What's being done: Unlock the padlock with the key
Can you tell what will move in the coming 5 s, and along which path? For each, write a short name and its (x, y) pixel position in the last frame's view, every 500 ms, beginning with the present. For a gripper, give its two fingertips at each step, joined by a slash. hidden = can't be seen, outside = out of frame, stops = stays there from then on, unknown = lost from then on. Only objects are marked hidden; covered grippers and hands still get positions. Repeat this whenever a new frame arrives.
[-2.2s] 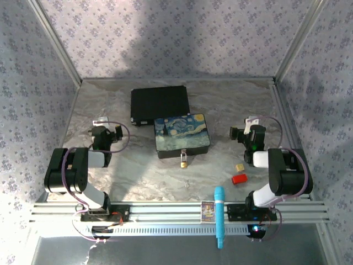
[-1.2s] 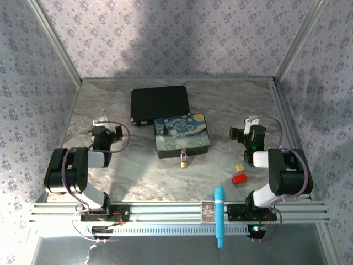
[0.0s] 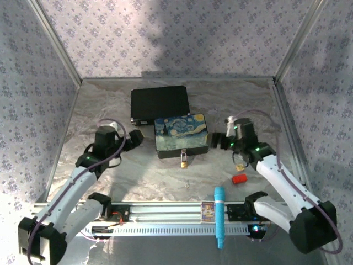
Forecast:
small silver key: (187, 184) hidden hidden hidden hidden (188, 171) (188, 171) (187, 168) (184, 160) (180, 158) (179, 159)
robot's left gripper: (124, 142)/(140, 134) (147, 166)/(161, 162) (150, 166)/(164, 161) (148, 166)/(163, 161) (153, 167)/(164, 161) (175, 169)/(183, 163) (185, 166)/(188, 162) (189, 167)/(189, 167) (183, 154)/(183, 154) (181, 149)/(181, 149) (182, 151)/(182, 151)
robot's right gripper: (209, 137)/(223, 138) (187, 177)/(197, 175) (182, 184)/(189, 183) (185, 187)/(190, 186) (190, 184)/(190, 184) (190, 174)/(190, 174) (190, 176)/(190, 176) (190, 174)/(190, 174) (186, 158)/(196, 155) (182, 158)/(184, 155) (180, 159)/(180, 158)

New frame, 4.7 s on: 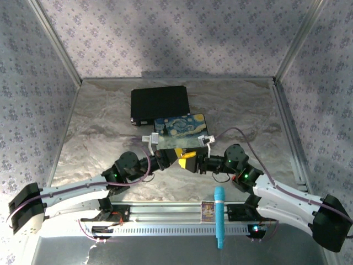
small silver key: (179, 159) (179, 158) (188, 157) (201, 160) (202, 164) (200, 167) (196, 167) (194, 165) (194, 162) (194, 161) (192, 160)
robot's left gripper: (182, 150)/(182, 150) (182, 151)/(182, 151) (170, 149)/(180, 147) (171, 162)/(185, 162) (182, 159)/(191, 159) (189, 161)/(189, 161) (188, 161)/(189, 161) (188, 159)/(188, 159) (190, 158)/(190, 158) (189, 156)/(190, 156) (187, 157)/(188, 156)
robot's right gripper: (179, 160)/(180, 158) (181, 159)/(181, 158) (188, 158)/(188, 158) (203, 162)/(203, 162) (205, 167)/(205, 167) (203, 169)/(203, 169) (197, 169)/(197, 169) (196, 169)/(196, 169) (196, 165)/(196, 165) (196, 163)/(196, 163) (194, 163)/(194, 163)

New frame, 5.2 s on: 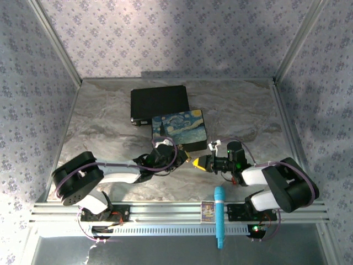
brass padlock: (186, 156) (185, 155) (184, 154) (182, 154) (180, 153) (179, 151) (179, 151) (181, 153) (184, 153) (187, 154) (190, 155)
small silver key: (191, 160) (190, 160) (189, 159) (187, 158) (186, 157) (185, 155) (184, 155) (185, 156) (188, 158) (192, 159) (195, 160)
Starry Night tin box: (179, 131) (178, 131) (176, 131) (174, 131) (173, 131) (172, 130) (172, 130) (174, 131) (178, 131) (181, 132) (185, 132)
robot's left gripper: (187, 157)/(188, 156) (186, 156)/(186, 155) (185, 155)/(186, 154) (183, 155)/(184, 154) (182, 153)/(183, 153) (181, 153)/(182, 152) (182, 153)/(182, 152) (183, 153)/(183, 152) (186, 154)/(187, 154) (187, 154)/(188, 154) (192, 155)/(192, 155)
robot's right gripper: (194, 162)/(194, 162) (193, 161)/(193, 161) (192, 160)/(192, 160) (190, 159)/(190, 159) (189, 157)/(189, 157) (189, 156)/(189, 156) (186, 154)/(186, 154) (187, 155)/(188, 158) (191, 158)/(193, 161) (196, 163)/(198, 166) (196, 163)/(198, 164)

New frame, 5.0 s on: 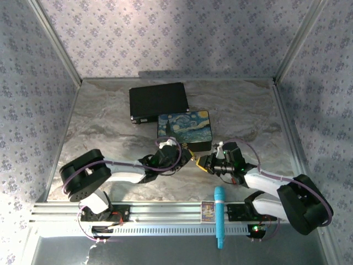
brass padlock: (190, 155) (188, 159) (187, 161) (186, 161) (186, 160) (186, 160) (184, 162) (180, 166) (178, 167) hidden hidden
small silver key: (195, 160) (193, 166) (191, 167) (190, 167) (189, 166) (189, 166) (188, 168) (184, 173) (182, 174) hidden hidden
Starry Night tin box: (185, 132) (184, 136) (183, 138) (183, 138) (182, 138) (183, 138) (182, 139) (180, 141) (177, 140) (175, 138) (174, 136)
robot's left gripper: (192, 155)/(192, 155) (189, 161)/(190, 160) (187, 162)/(187, 162) (186, 161)/(187, 161) (186, 161)/(187, 161) (187, 162)/(188, 162) (186, 162)/(186, 162) (181, 168)/(181, 167) (180, 168)/(180, 168) (176, 165)/(177, 165) (176, 163)/(180, 163)
robot's right gripper: (196, 163)/(198, 164) (200, 166)/(208, 167) (195, 169)/(204, 165) (189, 169)/(196, 164) (190, 168)/(192, 166) (191, 168)/(191, 168) (192, 167)/(195, 166) (196, 164)/(205, 164) (199, 149)/(210, 152) (197, 144)/(208, 146) (197, 142)/(207, 145)

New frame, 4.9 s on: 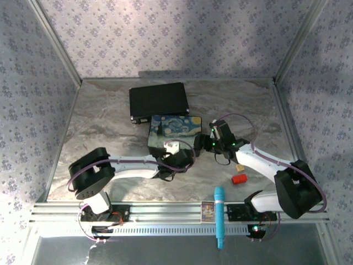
robot's left gripper: (176, 163)/(179, 163) (175, 165)/(180, 165) (171, 165)/(175, 166) (169, 166)/(174, 167) (172, 169)/(176, 170) (168, 160)/(189, 165) (146, 160)/(165, 158) (141, 165)/(158, 160) (145, 166)/(161, 161) (145, 166)/(161, 161) (145, 148)/(165, 151)
robot's right gripper: (197, 143)/(207, 145) (197, 142)/(207, 144) (197, 141)/(207, 143) (196, 140)/(206, 143) (196, 141)/(206, 143) (198, 142)/(215, 145) (188, 152)/(204, 149) (174, 167)/(185, 163) (172, 168)/(181, 165) (170, 166)/(175, 165) (176, 166)/(177, 166)

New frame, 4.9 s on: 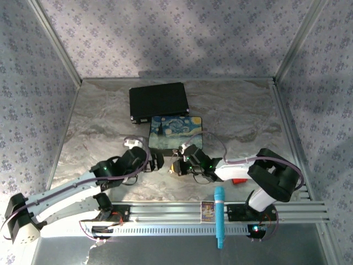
brass padlock: (174, 163) (178, 163) (183, 161) (188, 159) (192, 157) (192, 154) (193, 152) (199, 148) (202, 150) (203, 156) (205, 161)
small silver key: (170, 172) (174, 171) (178, 169) (184, 166) (188, 164) (187, 161) (187, 159) (194, 154) (197, 156) (199, 162) (201, 167)
Starry Night tin box: (175, 136) (181, 135) (186, 135) (189, 133) (190, 131) (191, 130) (191, 128) (191, 127) (191, 126) (190, 127) (188, 128)
robot's left gripper: (142, 159)/(160, 157) (158, 141)/(171, 153) (163, 144)/(168, 152) (167, 144)/(170, 150) (169, 144)/(172, 149) (170, 145)/(173, 149) (171, 145)/(174, 150) (175, 145)/(177, 149) (175, 144)/(177, 149) (174, 144)/(177, 149) (168, 142)/(174, 151)
robot's right gripper: (174, 166)/(175, 166) (179, 165)/(180, 165) (182, 163)/(183, 163) (188, 160)/(188, 160) (193, 157)/(193, 157) (192, 156)/(192, 157) (191, 154)/(192, 154) (199, 146)/(199, 147) (201, 150)/(201, 151) (203, 161)/(203, 162) (205, 163)/(206, 164)

